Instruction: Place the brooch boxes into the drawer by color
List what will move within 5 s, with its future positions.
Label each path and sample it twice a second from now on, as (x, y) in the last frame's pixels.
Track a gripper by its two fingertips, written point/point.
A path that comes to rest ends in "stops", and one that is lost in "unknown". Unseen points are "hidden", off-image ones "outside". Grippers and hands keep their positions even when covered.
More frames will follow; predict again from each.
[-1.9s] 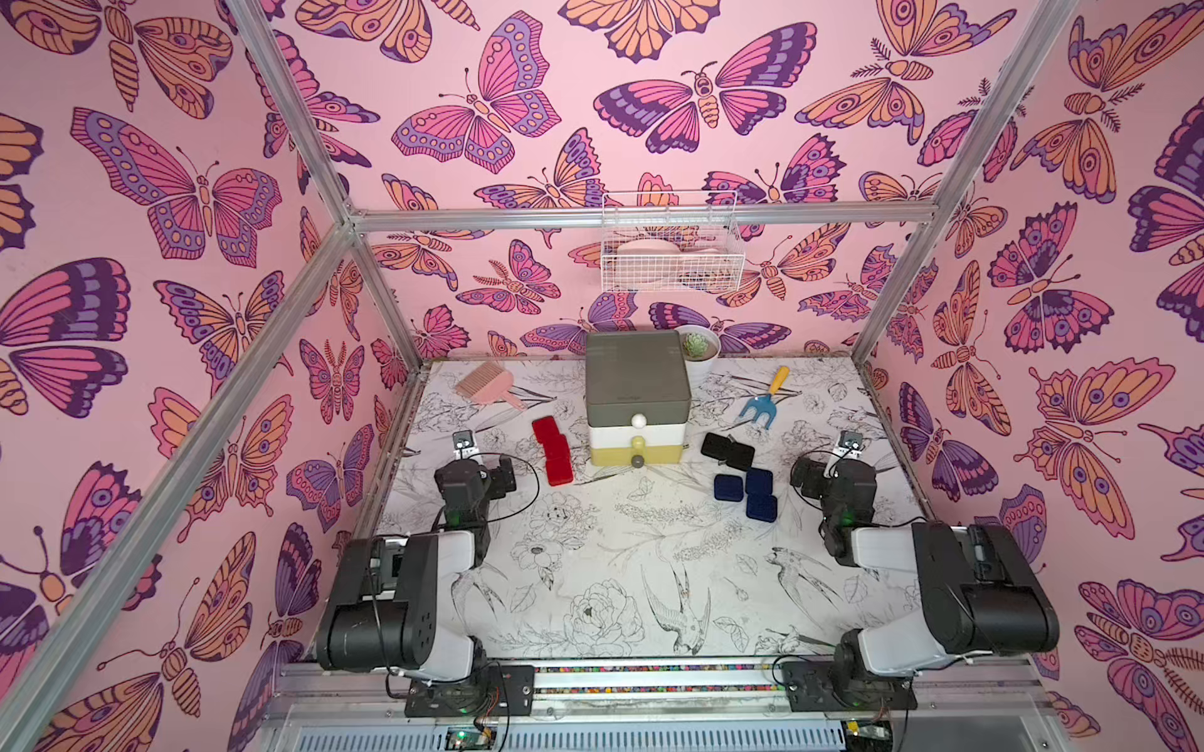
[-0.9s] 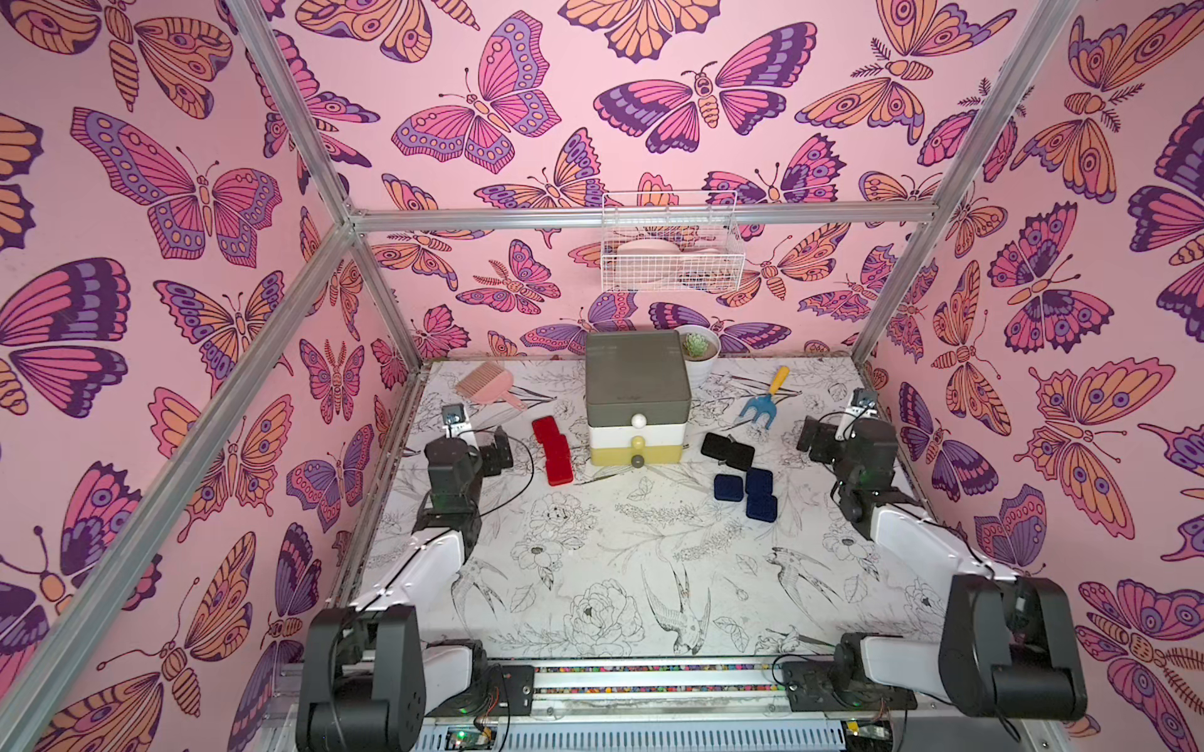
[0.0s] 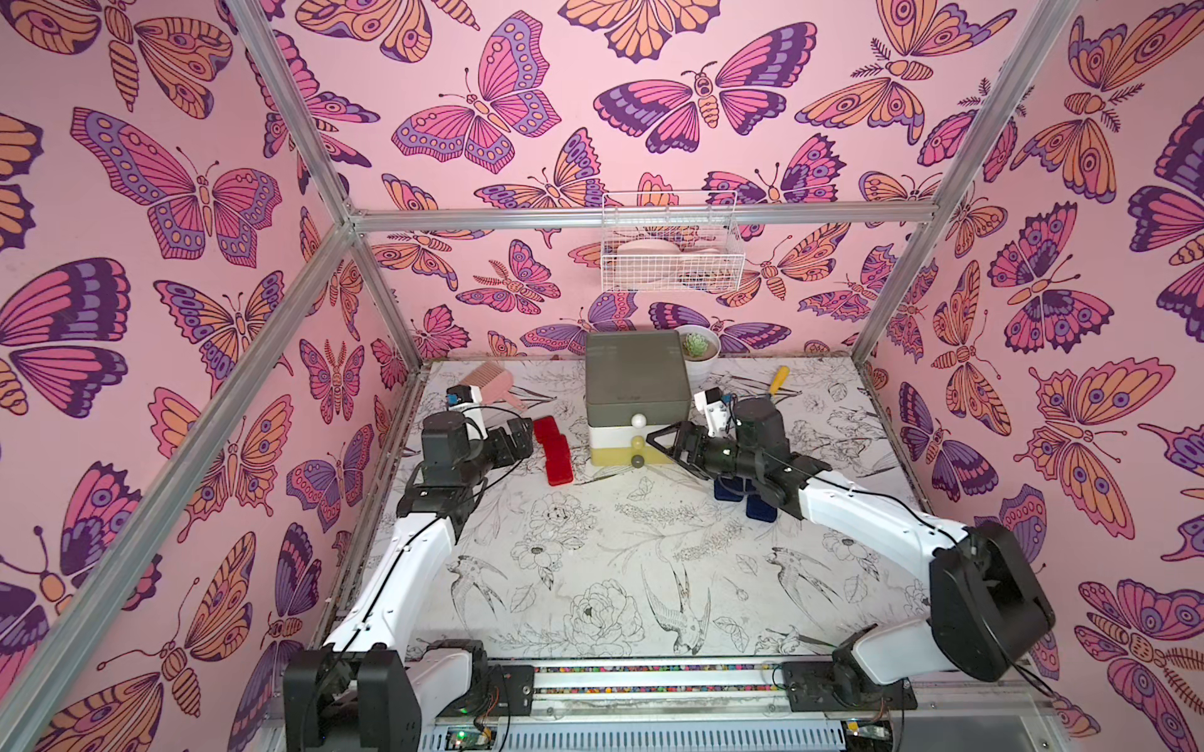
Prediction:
grey drawer with white knob: (638, 389) (638, 389) (638, 389) (638, 389) (638, 389) (642, 409) (643, 414) (645, 419) (657, 438) (662, 445) (667, 451)
robot's left gripper: (488, 433)/(530, 422) (492, 436)/(533, 425) (492, 438)/(534, 427) (493, 439)/(534, 427) (493, 439)/(534, 428) (493, 441)/(535, 429) (494, 442)/(535, 430) (494, 440)/(535, 428) (496, 439)/(537, 428) (502, 431)/(542, 420) (518, 416)/(558, 405)
robot's right gripper: (648, 439)/(666, 452) (641, 414)/(655, 425) (634, 415)/(646, 424) (633, 416)/(643, 424) (633, 418)/(640, 424) (643, 442)/(651, 448) (645, 445)/(652, 451) (649, 450)/(657, 456) (665, 469)/(672, 476) (676, 476)/(692, 496) (698, 464)/(725, 486)

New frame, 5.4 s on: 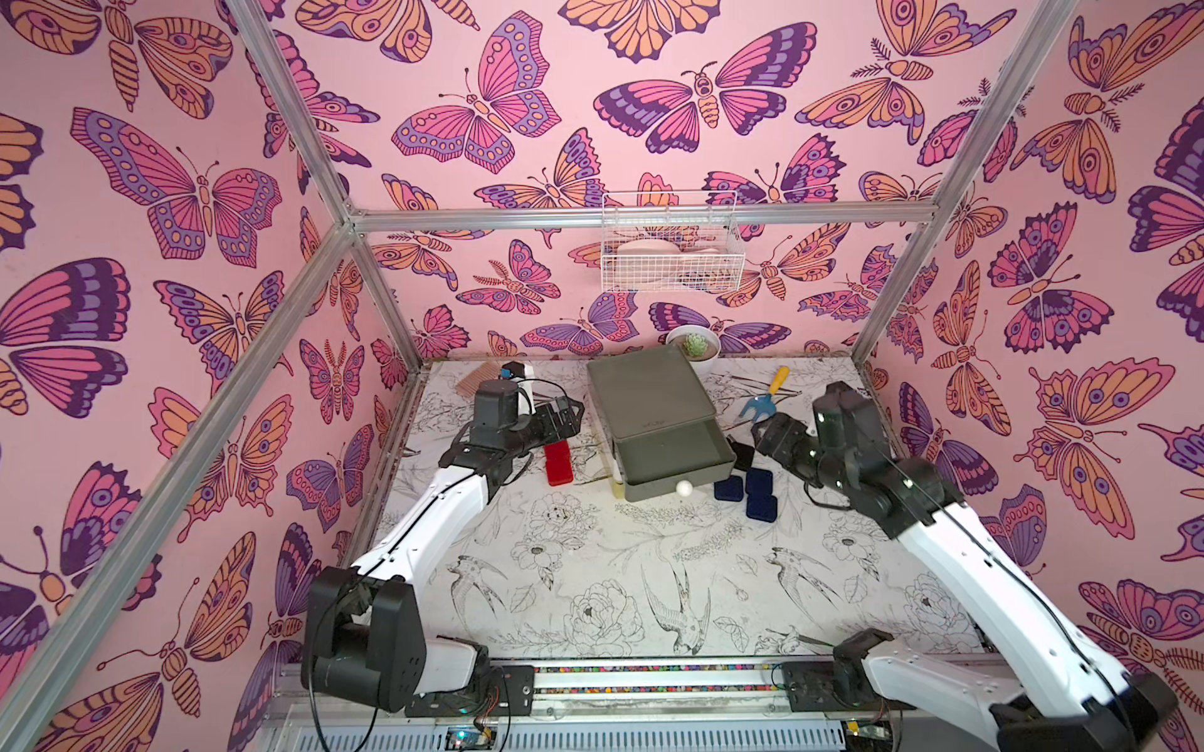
grey drawer with white knob: (672, 457) (671, 458) (670, 458) (657, 464) stops
robot's left gripper: (544, 418)/(582, 407) (558, 429)/(592, 410) (563, 423)/(596, 402) (556, 411)/(590, 390) (553, 390)/(588, 370) (510, 408)/(549, 388) (517, 414)/(555, 393) (523, 423)/(557, 404) (530, 435)/(563, 419) (532, 437)/(562, 422) (534, 437)/(554, 429)
robot's right gripper: (752, 428)/(784, 450) (734, 405)/(764, 420) (706, 400)/(730, 412) (691, 392)/(716, 403) (686, 387)/(711, 400) (682, 377)/(715, 386) (694, 385)/(727, 394) (704, 391)/(737, 401) stops

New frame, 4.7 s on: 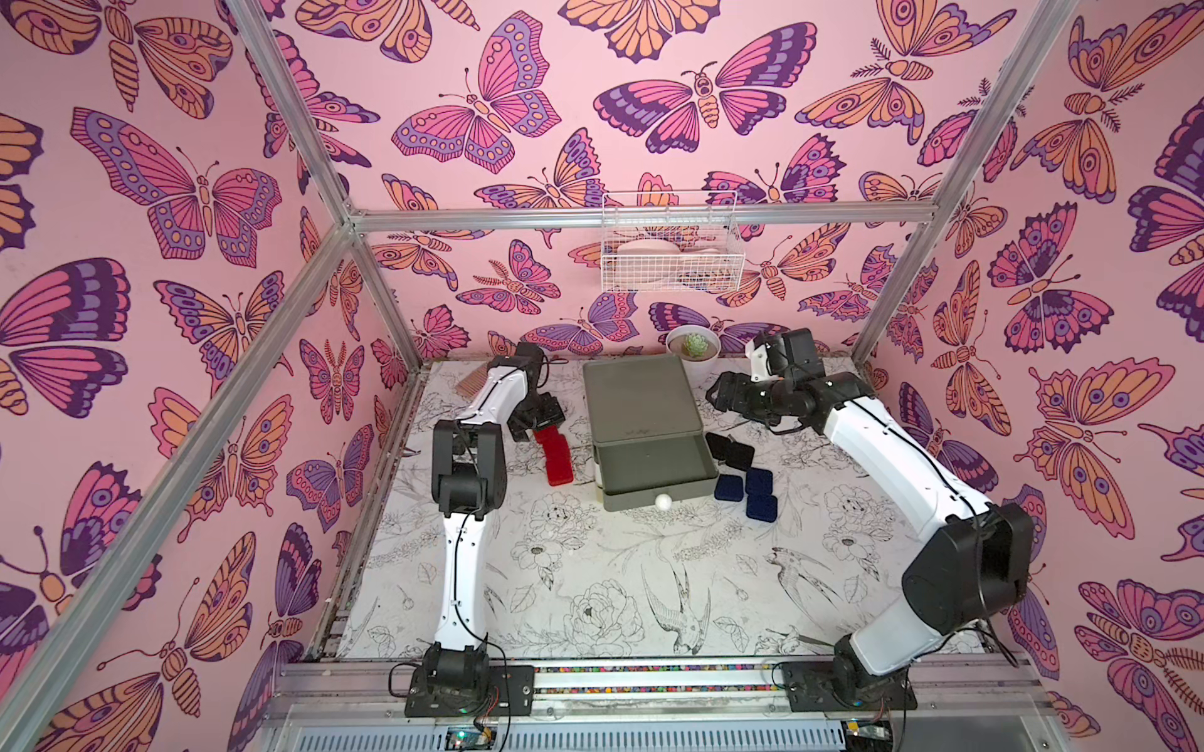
red brooch box: (546, 432) (540, 434) (527, 391) (600, 389) (606, 403) (612, 414) (620, 421) (645, 435) (677, 453) (684, 458) (690, 462)
robot's left gripper: (531, 439)/(560, 426) (533, 438)/(553, 429) (517, 394)/(540, 384) (582, 390)/(607, 397) (597, 411)/(618, 433) (604, 414)/(625, 437) (603, 414)/(627, 441) (559, 386)/(608, 414) (542, 383)/(594, 401) stops
robot's right gripper: (706, 395)/(739, 406) (706, 395)/(738, 406) (702, 388)/(732, 398) (682, 345)/(699, 354) (631, 385)/(644, 391) (617, 415)/(628, 419) (619, 416)/(624, 418) (663, 424)/(669, 427) (680, 457)/(687, 459) (681, 451)/(690, 453) (694, 434)/(716, 434)

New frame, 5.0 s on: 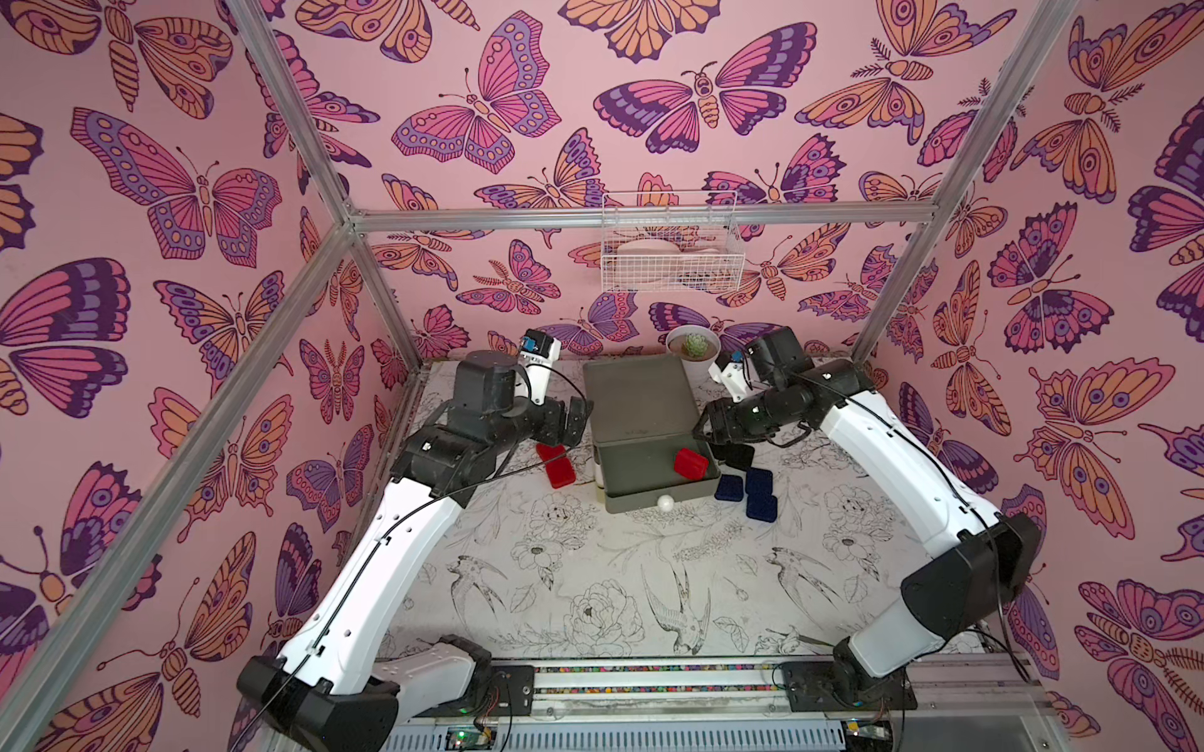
red brooch box: (551, 449) (551, 449) (551, 449) (551, 449) (551, 449) (551, 449) (551, 449) (550, 450) (545, 454) (543, 448) (579, 421)
robot's left gripper: (541, 389)/(592, 405) (540, 388)/(591, 404) (541, 393)/(591, 409) (536, 394)/(587, 409) (490, 438)/(536, 423) (519, 455)/(556, 434) (529, 454)/(564, 432) (534, 459)/(567, 441) (536, 458)/(558, 447) (526, 444)/(550, 433) (533, 396)/(560, 388)
robot's right gripper: (692, 435)/(716, 434) (693, 459)/(696, 458) (695, 455)/(699, 454) (696, 434)/(711, 429) (696, 422)/(723, 414) (695, 420)/(730, 413) (699, 418)/(735, 413) (703, 423)/(739, 417) (704, 425)/(740, 420) (698, 422)/(733, 419) (662, 399)/(685, 401)

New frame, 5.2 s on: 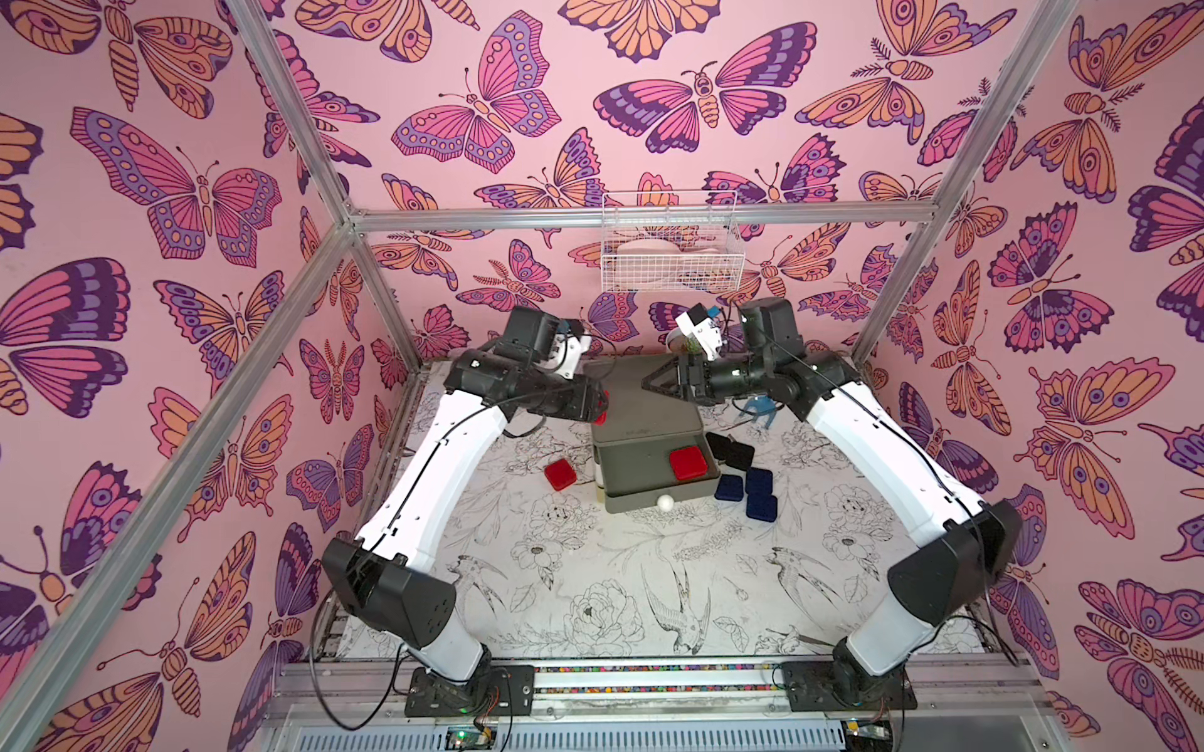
red brooch box: (596, 408) (607, 437) (621, 468) (642, 473) stops
robot's left gripper: (579, 402)/(607, 405) (595, 418)/(620, 440) (605, 420)/(630, 444) (592, 416)/(622, 441) (504, 414)/(542, 410) (511, 436)/(548, 427) (514, 440)/(550, 432) (514, 442)/(551, 434) (515, 470)/(552, 457) (535, 472)/(571, 453) (544, 478)/(577, 461)
robot's right gripper: (643, 384)/(660, 390) (630, 394)/(644, 403) (614, 415)/(625, 422) (629, 418)/(645, 423) (672, 479)/(688, 473) (669, 476)/(685, 467) (664, 467)/(668, 464) (649, 457)/(659, 451) (657, 410)/(679, 399) (674, 404)/(698, 394) (692, 401)/(717, 392)

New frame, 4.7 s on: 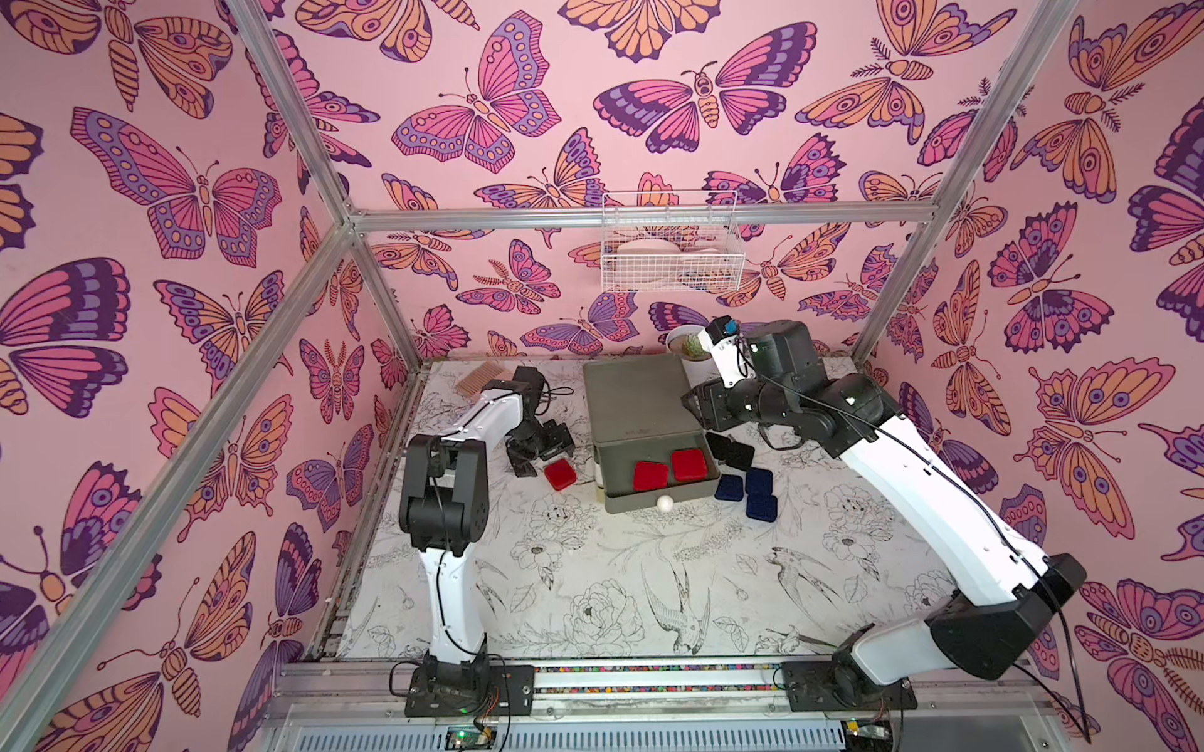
red brooch box: (559, 472) (559, 472) (557, 477) (545, 428) (561, 392) (568, 385) (581, 390) (607, 402) (634, 424) (626, 457) (620, 470)
robot's left gripper: (539, 474)/(573, 456) (545, 478)/(575, 463) (547, 479)/(568, 470) (532, 430)/(556, 420) (547, 380)/(571, 367) (554, 381)/(577, 367) (556, 384)/(580, 369) (547, 392)/(589, 367) (516, 385)/(556, 356) (519, 392)/(558, 363) (521, 396)/(561, 368)
robot's right gripper: (682, 401)/(707, 392) (693, 404)/(718, 396) (692, 405)/(717, 396) (668, 408)/(689, 403) (591, 420)/(609, 416) (570, 396)/(588, 391) (568, 388)/(583, 384) (572, 389)/(580, 388) (639, 430)/(648, 429) (629, 463)/(638, 463) (612, 458)/(631, 457)

